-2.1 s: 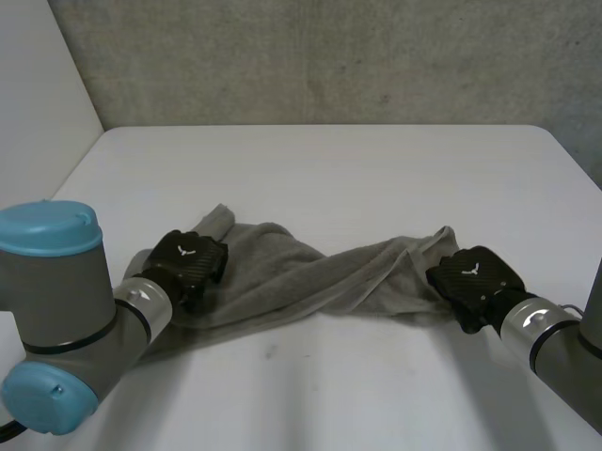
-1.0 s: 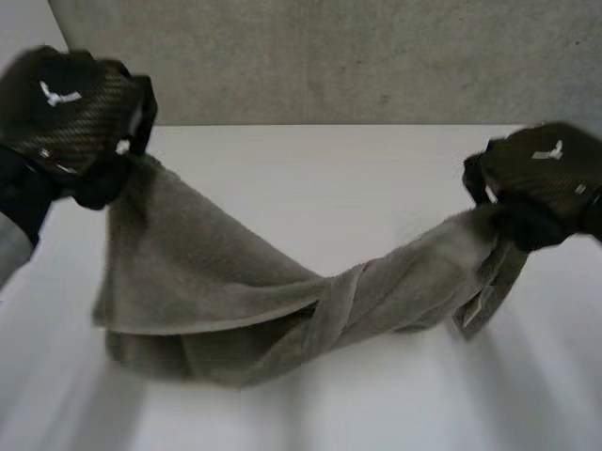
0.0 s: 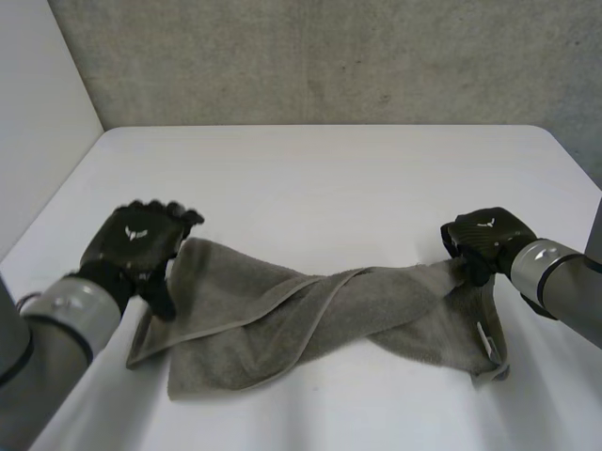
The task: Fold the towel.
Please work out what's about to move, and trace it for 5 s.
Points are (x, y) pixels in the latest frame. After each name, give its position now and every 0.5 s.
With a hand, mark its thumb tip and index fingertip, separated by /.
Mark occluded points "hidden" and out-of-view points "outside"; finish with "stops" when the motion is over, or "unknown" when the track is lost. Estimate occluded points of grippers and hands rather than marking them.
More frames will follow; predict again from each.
gray towel: (309, 319) (309, 319) (312, 317) (310, 300) (302, 272) (294, 243) (313, 286) (296, 276) (270, 254) (246, 203) (266, 150)
left robot hand: (169, 317)/(201, 221) (152, 371)/(172, 294) (148, 326)/(157, 287) (153, 287)/(158, 269) (158, 270)/(165, 255) (163, 254)/(173, 241) (138, 224)/(150, 212) (118, 180)/(136, 164) (101, 133)/(126, 110) (74, 76)/(102, 51) (87, 105)/(101, 91)
right robot hand: (474, 280)/(454, 257) (468, 289)/(446, 267) (470, 284)/(448, 262) (463, 290)/(440, 267) (448, 305)/(422, 281) (434, 319)/(404, 295) (526, 393)/(445, 336) (488, 365)/(419, 310) (418, 311)/(377, 267) (379, 210)/(361, 177) (420, 136)/(399, 110)

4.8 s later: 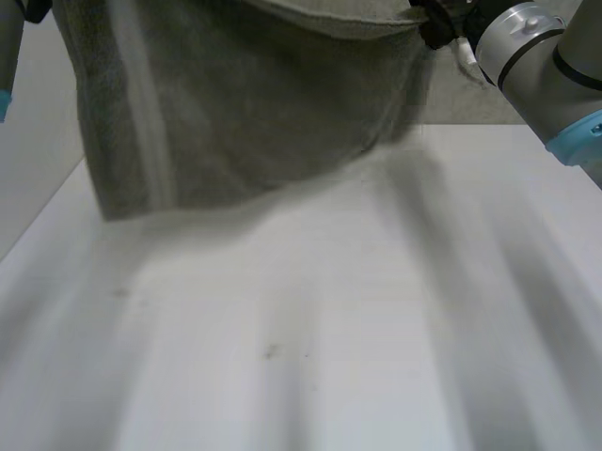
gray towel: (235, 101) (312, 224) (304, 221) (307, 222) (314, 218) (335, 260) (334, 210) (312, 155) (327, 237) (331, 264) (333, 265)
left robot hand: (37, 16)/(55, 1) (162, 239)/(171, 226) (135, 232)/(145, 221) (130, 233)/(140, 221) (123, 242)/(135, 227) (88, 246)/(107, 225) (120, 154)/(134, 137) (116, 145)/(129, 131) (95, 263)/(111, 246) (129, 261)/(145, 242) (162, 245)/(182, 200)
right robot hand: (430, 38)/(416, 9) (404, 284)/(374, 261) (433, 277)/(414, 255) (467, 284)/(454, 264) (503, 247)/(484, 226) (579, 199)/(549, 170) (524, 140)/(499, 117) (501, 162)/(481, 132) (569, 216)/(537, 186) (518, 235)/(487, 210) (473, 227)/(443, 200)

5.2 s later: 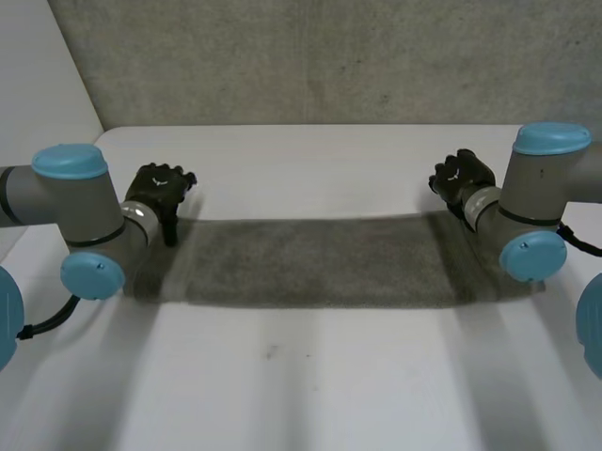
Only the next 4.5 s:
gray towel: (334, 261) (334, 261) (345, 264) (401, 276) (370, 280) (336, 283) (330, 287) stops
left robot hand: (170, 243)/(194, 181) (160, 250)/(182, 167) (170, 255)/(191, 162) (166, 257)/(188, 164) (167, 256)/(188, 162) (170, 257)/(190, 162) (173, 262)/(195, 168) (177, 260)/(197, 165) (184, 256)/(198, 159) (187, 250)/(198, 151)
right robot hand: (465, 220)/(434, 189) (495, 255)/(460, 189) (532, 285)/(506, 236) (586, 234)/(565, 194) (411, 278)/(378, 238) (320, 317)/(281, 276) (442, 315)/(411, 272) (420, 299)/(384, 246) (451, 334)/(420, 281) (452, 327)/(422, 288)

